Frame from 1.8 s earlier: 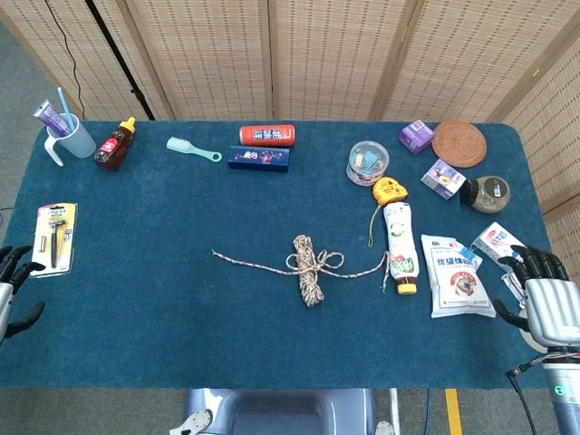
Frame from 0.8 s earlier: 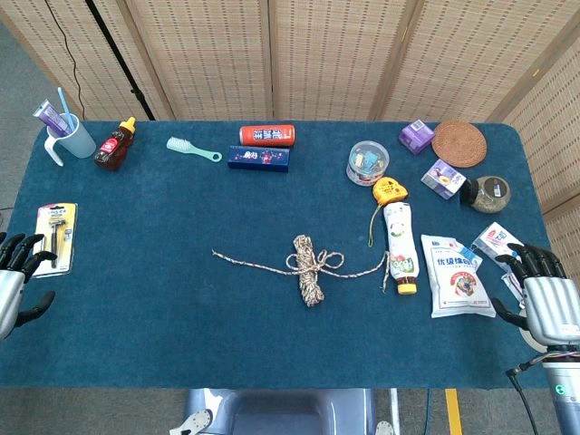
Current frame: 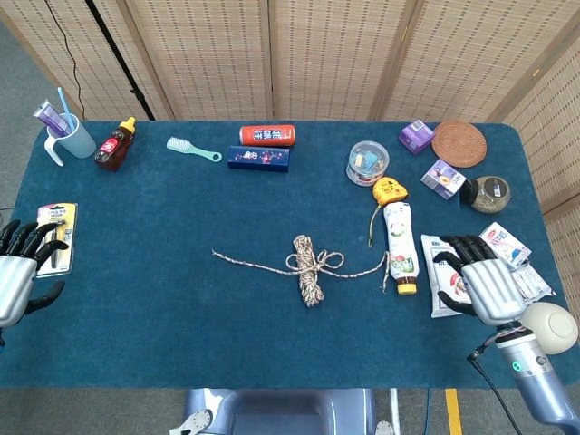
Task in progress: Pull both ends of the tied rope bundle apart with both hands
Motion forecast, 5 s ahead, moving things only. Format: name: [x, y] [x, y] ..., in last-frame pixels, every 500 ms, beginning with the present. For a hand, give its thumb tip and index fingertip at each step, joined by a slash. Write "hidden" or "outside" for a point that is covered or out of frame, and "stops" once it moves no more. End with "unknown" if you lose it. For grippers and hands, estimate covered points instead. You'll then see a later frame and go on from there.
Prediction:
left hand: [63, 282]/[68, 247] [67, 277]/[73, 242] [70, 274]/[77, 240] [68, 274]/[74, 239] [61, 275]/[67, 240] [55, 278]/[61, 242] [53, 278]/[59, 244] [52, 278]/[57, 243] [56, 277]/[63, 242] stops
right hand: [440, 293]/[434, 260] [399, 288]/[390, 261] [375, 282]/[366, 260] [370, 277]/[363, 260] [369, 275]/[365, 261] [361, 277]/[354, 262] [360, 278]/[353, 265] [361, 278]/[354, 266] [365, 276]/[360, 267] stops

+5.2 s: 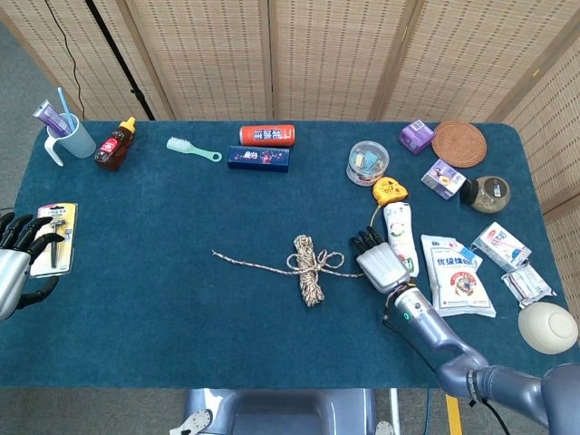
left hand: [57, 276]/[64, 239] [57, 277]/[63, 239] [59, 277]/[66, 239] [67, 279]/[76, 242] [89, 282]/[99, 252] [133, 278]/[144, 260] [167, 271]/[177, 258] [195, 265]/[204, 254] [213, 259]/[220, 251] [220, 257]/[226, 252] [223, 257]/[229, 252]

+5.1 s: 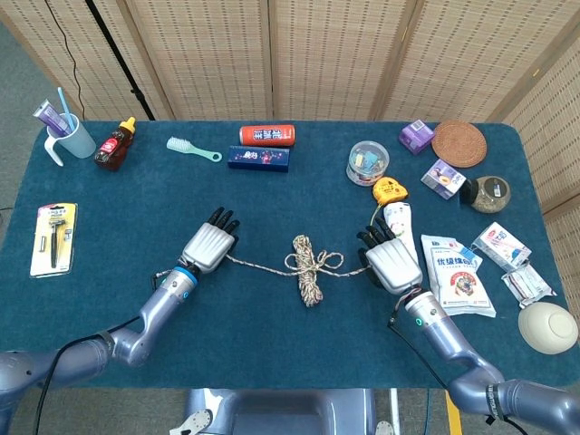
speckled rope bundle: [308, 269] [308, 269] [308, 269] [309, 268] [310, 267] [315, 262] [296, 254] [294, 256] [290, 258] stops
left hand: [224, 256]/[229, 252] [224, 257]/[228, 253] [223, 257]/[228, 253] [215, 251]/[220, 247] [198, 239]/[204, 236] [152, 222]/[157, 217] [92, 210]/[96, 204] [55, 203]/[59, 197] [79, 205]/[85, 191] [150, 230]/[164, 178] [128, 252]/[138, 193]
right hand: [369, 271]/[365, 266] [371, 271]/[367, 266] [372, 271]/[368, 265] [374, 268]/[371, 262] [381, 263]/[377, 257] [408, 250]/[405, 243] [437, 241]/[435, 234] [452, 239]/[450, 232] [425, 240]/[420, 229] [375, 247]/[361, 217] [408, 250]/[395, 209]

